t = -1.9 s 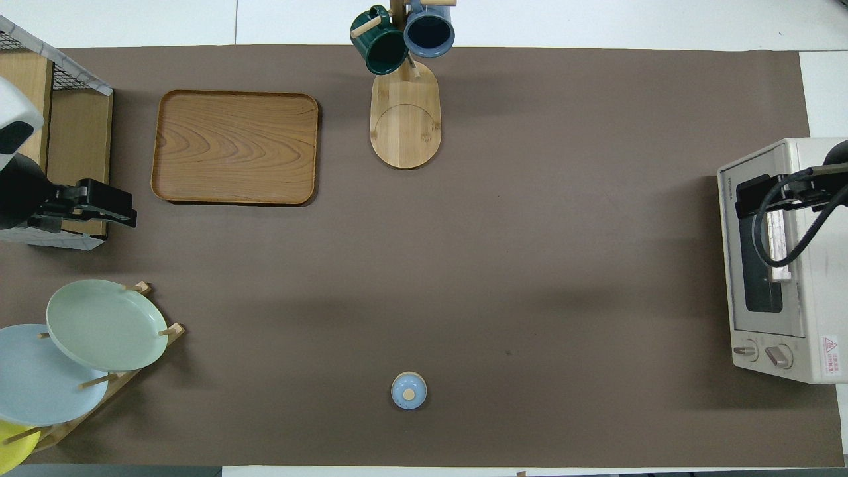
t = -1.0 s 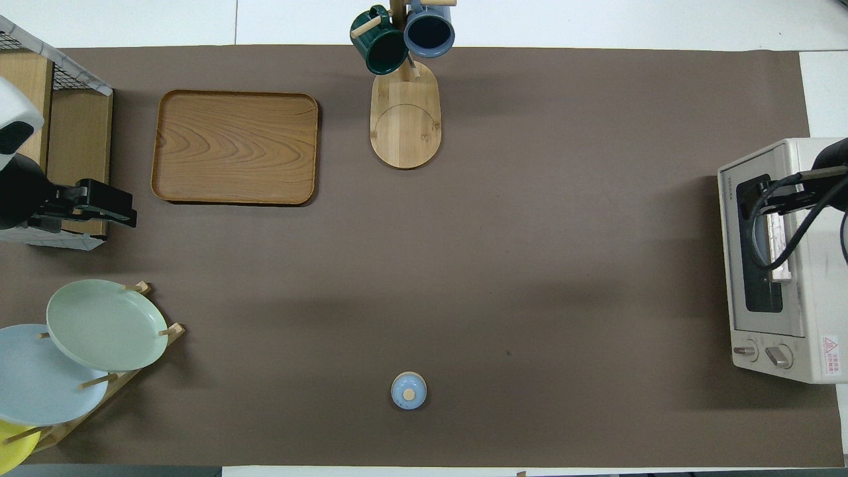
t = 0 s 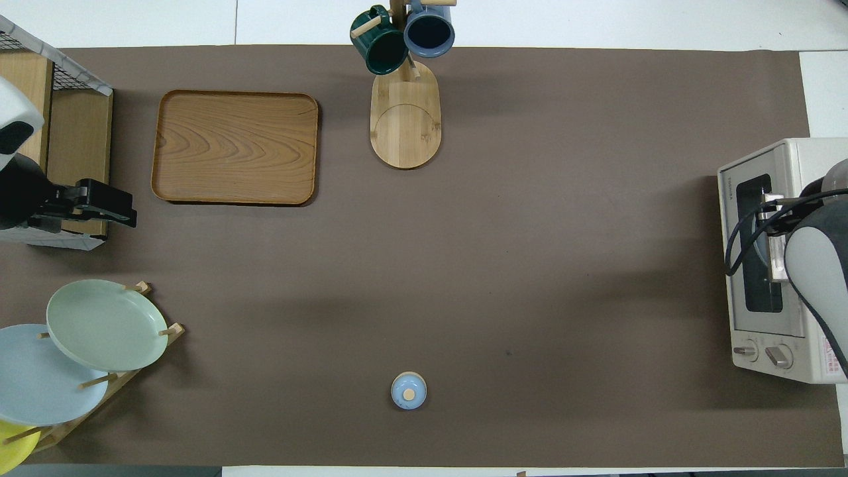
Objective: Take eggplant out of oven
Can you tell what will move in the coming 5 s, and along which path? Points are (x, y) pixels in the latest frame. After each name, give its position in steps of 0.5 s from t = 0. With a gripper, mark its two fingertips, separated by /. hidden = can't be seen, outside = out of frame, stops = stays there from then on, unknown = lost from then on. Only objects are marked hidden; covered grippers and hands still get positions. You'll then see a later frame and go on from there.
toaster oven door: (761, 244) (757, 244) (727, 245) (694, 248) (687, 249) stops
small light blue plate: hidden hidden hidden hidden (761, 238) hidden hidden (744, 232) (736, 230) (725, 228) hidden
robot's right gripper: (773, 229)/(772, 229) (767, 232)/(766, 232) (714, 234)/(714, 234) (645, 236)/(645, 236) (629, 236)/(628, 236) (630, 230)/(618, 229) (700, 233)/(670, 231) (697, 239)/(670, 238) (690, 244)/(677, 245) (672, 243)/(670, 243) (578, 250)/(577, 250)

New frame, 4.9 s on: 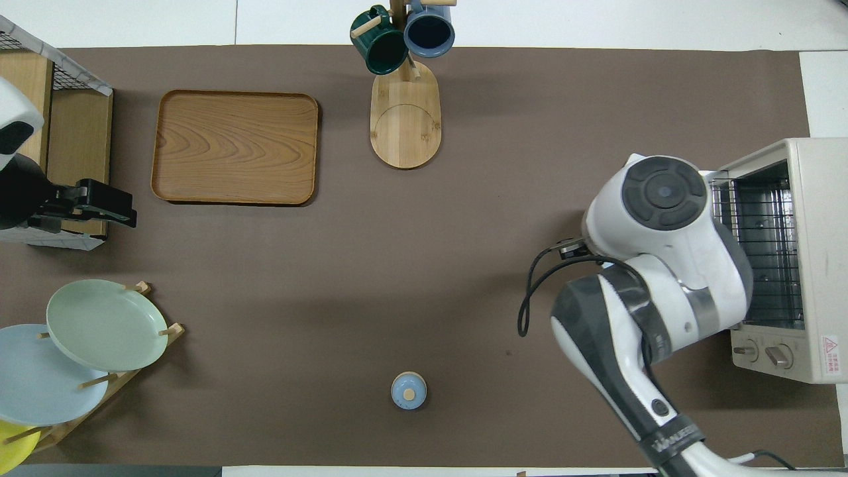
toaster oven door: (686, 249) (686, 249) (686, 249) (686, 249) (686, 249) (686, 249) (686, 249) (686, 249) (686, 249) (710, 246) (753, 244)
small light blue plate: hidden (466, 268) (432, 265) (394, 264) (383, 265) stops
purple eggplant: hidden (481, 276) (445, 273) (404, 270) hidden (383, 265) (382, 263) stops
robot's left gripper: (127, 217)/(56, 223) (127, 217)/(55, 222) (106, 206)/(35, 215) (105, 202)/(33, 211) (105, 201)/(33, 210) (134, 192)/(66, 199) (305, 206)/(250, 200) (389, 253)/(343, 238) (404, 263)/(362, 247) (408, 268)/(367, 251) (393, 259)/(375, 252)
robot's right gripper: (592, 247)/(590, 248) (461, 267)/(460, 267) (380, 261)/(379, 261) (334, 265)/(333, 265) (361, 245)/(338, 245) (497, 211)/(497, 211) (581, 234)/(581, 234) (616, 242)/(615, 242) (635, 239)/(634, 239) (675, 239)/(675, 239) (763, 235)/(763, 235)

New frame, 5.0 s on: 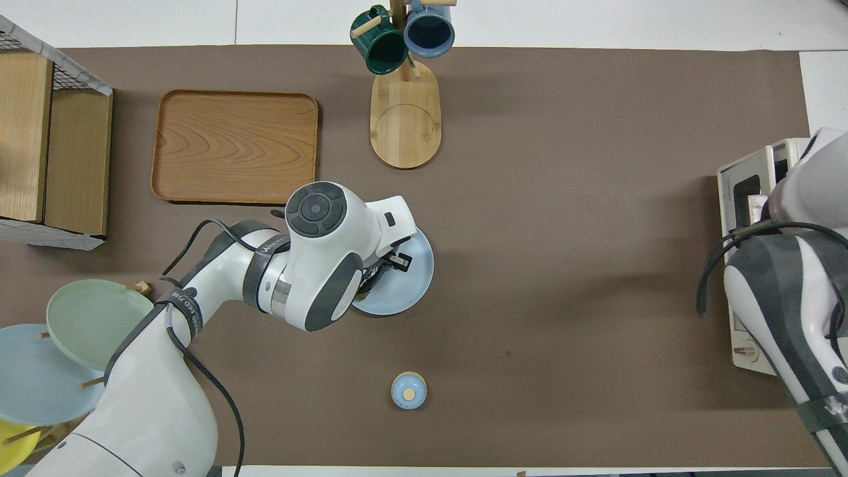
purple eggplant: (376, 264) (314, 214) (254, 174) (219, 151) (227, 140) stops
robot's left gripper: (393, 259)/(375, 252) (362, 224)/(347, 221) (265, 172)/(250, 173) (228, 141)/(213, 143) (236, 130)/(223, 133) (236, 120)/(199, 127) (150, 108)/(97, 124) (88, 170)/(19, 184) (138, 222)/(69, 228) (136, 229)/(64, 234) (128, 228)/(56, 235)
robot's right gripper: (763, 235)/(763, 235) (781, 247)/(780, 247) (796, 231)/(784, 234) (814, 226)/(748, 237) (810, 212)/(736, 222) (815, 210)/(741, 217) (827, 210)/(752, 216) stops

